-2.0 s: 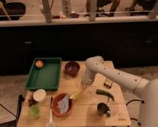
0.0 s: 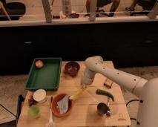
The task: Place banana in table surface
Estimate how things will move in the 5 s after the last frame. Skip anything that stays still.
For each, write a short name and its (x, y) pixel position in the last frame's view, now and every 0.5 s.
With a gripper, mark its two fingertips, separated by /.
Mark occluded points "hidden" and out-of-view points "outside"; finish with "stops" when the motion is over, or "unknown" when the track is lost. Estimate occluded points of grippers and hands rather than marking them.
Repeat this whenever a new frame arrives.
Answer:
yellow banana: (77, 94) (79, 96) (80, 97) (81, 98) stops
robot's right gripper: (84, 92)/(81, 89) (84, 91)/(83, 91) (86, 92)/(85, 92) (86, 93)/(85, 92) (89, 95)/(82, 91) (93, 97)/(79, 88) (93, 97)/(79, 89) (93, 98)/(79, 89) stops

